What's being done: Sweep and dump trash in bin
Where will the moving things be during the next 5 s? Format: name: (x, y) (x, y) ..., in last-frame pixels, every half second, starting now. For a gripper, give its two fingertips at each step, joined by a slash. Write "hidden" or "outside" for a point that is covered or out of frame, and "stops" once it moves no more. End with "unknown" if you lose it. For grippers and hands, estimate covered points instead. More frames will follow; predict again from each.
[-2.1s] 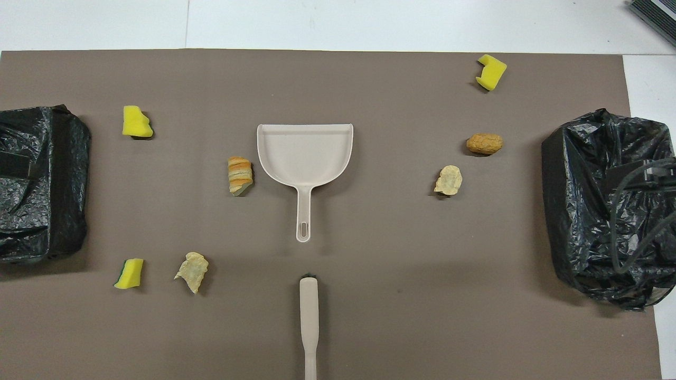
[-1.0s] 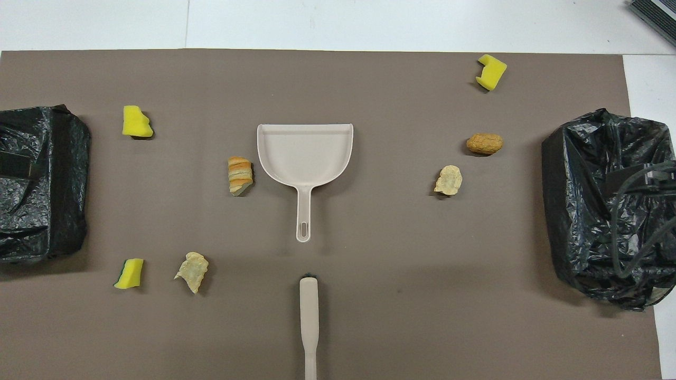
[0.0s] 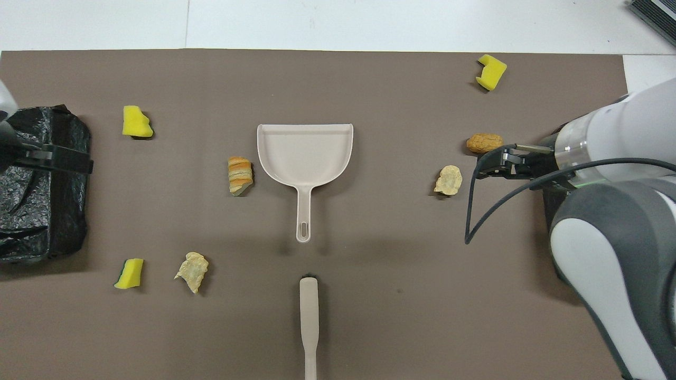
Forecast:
beige dustpan: (305, 165) (305, 165) (305, 165) (305, 165) (305, 165) (305, 165) (310, 165) (316, 157) (347, 144) (372, 154) (371, 182)
beige hand brush: (309, 329) (309, 329) (309, 329) (309, 329) (309, 329) (315, 330) (299, 314) (261, 291) (188, 221) (121, 141) (101, 112)
robot's left gripper: (160, 180)/(109, 167) (236, 226)/(188, 214) (269, 292)/(223, 280) (315, 340)/(274, 328) (334, 379)/(294, 368) (322, 376)/(307, 373) (291, 349)/(279, 346) (229, 304)/(217, 301) (141, 225)/(129, 220) (87, 149)/(76, 144) (75, 133)/(64, 127)
robot's right gripper: (485, 179)/(439, 168) (412, 188)/(370, 176) (374, 193)/(334, 182) (344, 192)/(308, 176) (329, 203)/(292, 190) (324, 220)/(287, 213) (315, 225)/(301, 223) (342, 203)/(328, 203) (417, 186)/(405, 193) (444, 185)/(438, 197) (439, 195)/(436, 209)

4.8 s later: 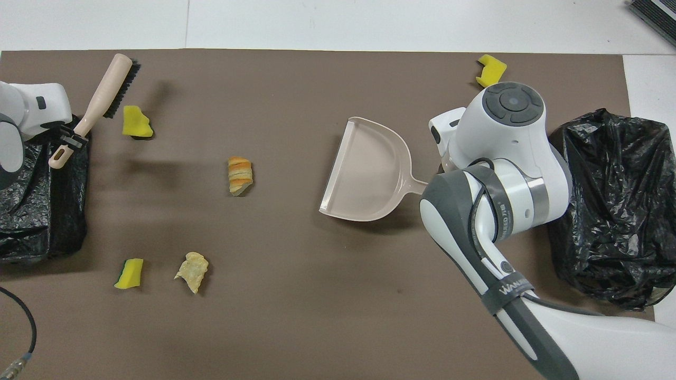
beige dustpan: (373, 173) (367, 196) (376, 203) (375, 205) (374, 206) (374, 206) (373, 206) (371, 205) (359, 207) (343, 210) (340, 208)
beige hand brush: (97, 108) (109, 119) (151, 184) (130, 217) (106, 299) (98, 321) (117, 312) (165, 251) (186, 261) (196, 295) (209, 256)
yellow sponge piece: (136, 122) (142, 130) (176, 194) (189, 206) (190, 207) (190, 207) (190, 207) (199, 197) (202, 194) (204, 192) (214, 182)
yellow and green sponge piece: (130, 274) (130, 274) (130, 274) (130, 274) (130, 274) (130, 274) (135, 269) (168, 215) (180, 196) (182, 195) (191, 180)
robot's left gripper: (73, 132)/(63, 126) (98, 155)/(89, 149) (136, 216)/(127, 210) (133, 249)/(119, 248) (121, 320)/(107, 327) (136, 339)/(124, 348) (188, 298)/(178, 306) (209, 250)/(199, 258) (198, 314)/(185, 323) (228, 307)/(218, 316) (237, 257)/(228, 265)
robot's right gripper: (443, 193)/(440, 207) (436, 198)/(435, 212) (445, 202)/(444, 216) (444, 203)/(443, 216) (443, 204)/(441, 217) (442, 204)/(441, 218) (442, 204)/(440, 218) (439, 205)/(438, 218) (427, 205)/(425, 219) (411, 210)/(409, 223) (409, 208)/(407, 221)

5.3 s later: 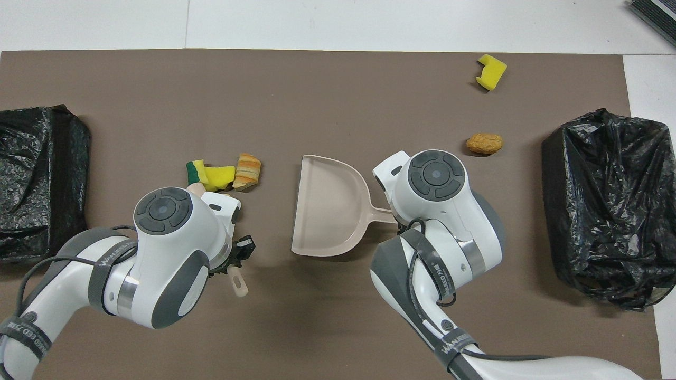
beige dustpan: (338, 207) (343, 210) (349, 215) (350, 213) (347, 211) (344, 213) (341, 214) (351, 217) (370, 226) (375, 234) (375, 239)
beige hand brush: (215, 236) (194, 219) (164, 195) (145, 160) (137, 132) (158, 140) (209, 172) (268, 209) (269, 232) (227, 242) (229, 254)
yellow sponge piece: (220, 177) (225, 169) (223, 169) (223, 169) (223, 169) (223, 169) (245, 183) (297, 219) (336, 252) (340, 260) (340, 263)
yellow and green sponge piece: (196, 173) (198, 153) (188, 143) (183, 129) (179, 117) (195, 125) (240, 150) (305, 185) (349, 208) (352, 218) (352, 223)
striped croissant piece: (247, 171) (255, 169) (255, 169) (255, 169) (255, 169) (255, 169) (273, 174) (328, 198) (379, 225) (382, 232) (380, 236)
pale crumpled food scrap: hidden (234, 206) (232, 207) (232, 207) (232, 207) (232, 207) (244, 214) (259, 223) hidden (264, 226) (270, 225)
robot's left gripper: (239, 260)/(228, 266) (201, 246)/(188, 248) (154, 212)/(142, 211) (133, 170)/(121, 168) (136, 156)/(124, 152) (160, 181)/(151, 177) (229, 222)/(220, 218) (294, 255)/(284, 251) (269, 267)/(256, 264) (228, 280)/(216, 283) (235, 277)/(223, 280)
robot's right gripper: (406, 210)/(404, 223) (413, 217)/(411, 231) (421, 212)/(419, 225) (414, 208)/(412, 221) (412, 209)/(410, 222) (408, 211)/(407, 224) (409, 211)/(407, 225) (423, 210)/(422, 223) (443, 204)/(445, 217) (446, 209)/(449, 222) (444, 214)/(447, 227)

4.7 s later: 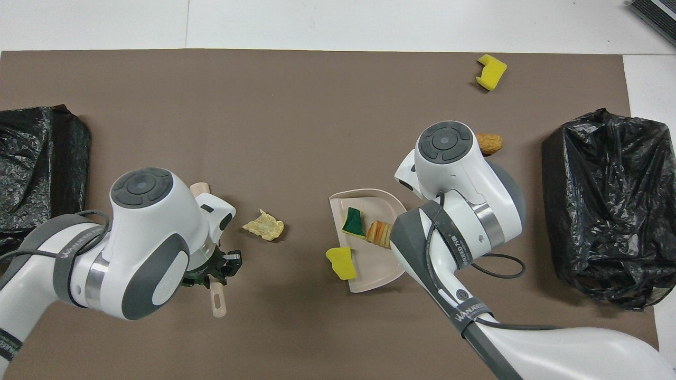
beige dustpan: (376, 237) (374, 241) (376, 240) (382, 238) (382, 237) (382, 237) (378, 237) (373, 237) (377, 232) (385, 229) (430, 212)
beige hand brush: (208, 247) (249, 260) (314, 276) (338, 277) (310, 268) (279, 259) (294, 263) (314, 269) (339, 274) (348, 278) (315, 303)
yellow sponge piece: (341, 263) (338, 264) (340, 264) hidden hidden (339, 259) (339, 263) (338, 268) (365, 261) (384, 255) (421, 242)
yellow and green sponge piece: (353, 222) (351, 224) (353, 224) (358, 222) (359, 221) (359, 220) (358, 220) (357, 222) (373, 213) (387, 207) (431, 189)
striped croissant piece: (381, 234) (379, 238) (381, 239) (386, 238) (388, 238) (389, 239) (382, 239) (375, 241) (383, 237) (392, 233) (435, 217)
pale crumpled food scrap: (264, 226) (276, 225) (327, 222) (336, 224) (329, 221) (321, 218) (325, 218) (331, 218) (347, 211) (359, 205) (402, 187)
robot's left gripper: (223, 271)/(211, 275) (261, 289)/(250, 291) (328, 306)/(317, 308) (360, 310)/(348, 311) (337, 317)/(325, 321) (276, 278)/(265, 281) (305, 294)/(294, 295) (347, 304)/(336, 305) (365, 303)/(354, 304) (350, 311)/(339, 313) (322, 334)/(309, 336)
robot's right gripper: (446, 210)/(449, 224) (444, 218)/(447, 231) (447, 222)/(449, 235) (456, 223)/(457, 237) (459, 223)/(460, 236) (449, 225)/(450, 238) (439, 229)/(440, 242) (440, 229)/(441, 242) (449, 223)/(450, 237) (464, 220)/(464, 234) (510, 203)/(511, 217)

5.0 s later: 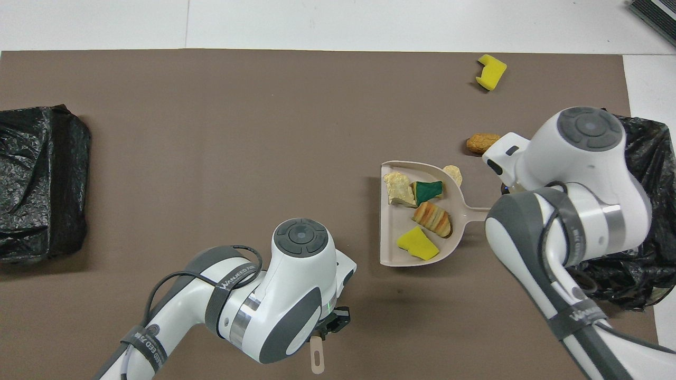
beige dustpan: (427, 213) (472, 192) (568, 196) (642, 198) (663, 204) (667, 213) (668, 210) (640, 190) (567, 163) (496, 150) (399, 131)
beige hand brush: (316, 302) (311, 315) (314, 324) (320, 328) (325, 327) stops
yellow sponge piece: (417, 244) (460, 223) (556, 230) (629, 232) (626, 236) (604, 244) stops
yellow and green sponge piece: (428, 191) (471, 168) (569, 173) (644, 178) (650, 194) (637, 209) (624, 211) (609, 212) stops
striped croissant piece: (432, 218) (475, 198) (575, 204) (648, 207) (647, 223) (628, 241) stops
pale crumpled food scrap: (399, 189) (441, 166) (537, 173) (611, 179) (618, 185) (607, 191) (608, 191) (608, 190) hidden (608, 190) (608, 190)
robot's left gripper: (323, 332)/(311, 334) (317, 347)/(305, 347) (319, 365)/(307, 365) (330, 366)/(318, 367) (331, 370)/(315, 371) (331, 336)/(288, 343) (269, 266)/(226, 266) (201, 200)/(162, 195) (155, 153)/(113, 145) (103, 152)/(49, 142) (73, 182)/(13, 171)
robot's right gripper: (505, 205)/(505, 220) (570, 178)/(570, 193) (661, 181)/(663, 197) outside outside outside outside outside (645, 153)/(643, 170) (532, 176)/(524, 189) (438, 184)/(425, 190)

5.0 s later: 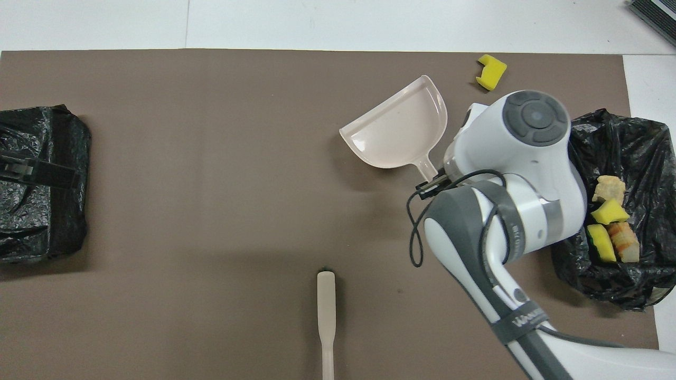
beige dustpan: (402, 131) (358, 132) (334, 134) (315, 145) stops
beige hand brush: (326, 326) (326, 326) (326, 326) (326, 326) (326, 326) (326, 326) (326, 326) (326, 326) (332, 326) (403, 291) (468, 223)
robot's left gripper: (73, 182)/(13, 171) (60, 181)/(0, 172) (58, 174)/outside (49, 174)/outside (51, 175)/outside (50, 177)/outside (99, 154)/(40, 146) (213, 134)/(164, 130) (319, 161)/(278, 162) (331, 192)/(295, 191) (324, 189)/(298, 188)
robot's right gripper: (446, 183)/(433, 190) (375, 188)/(361, 189) (344, 186)/(330, 185) (322, 196)/(309, 195) (339, 210)/(307, 209) (358, 282)/(315, 285) (364, 347)/(322, 346) (354, 365)/(315, 366) (342, 363)/(330, 364) (413, 321)/(402, 322) (479, 254)/(466, 256)

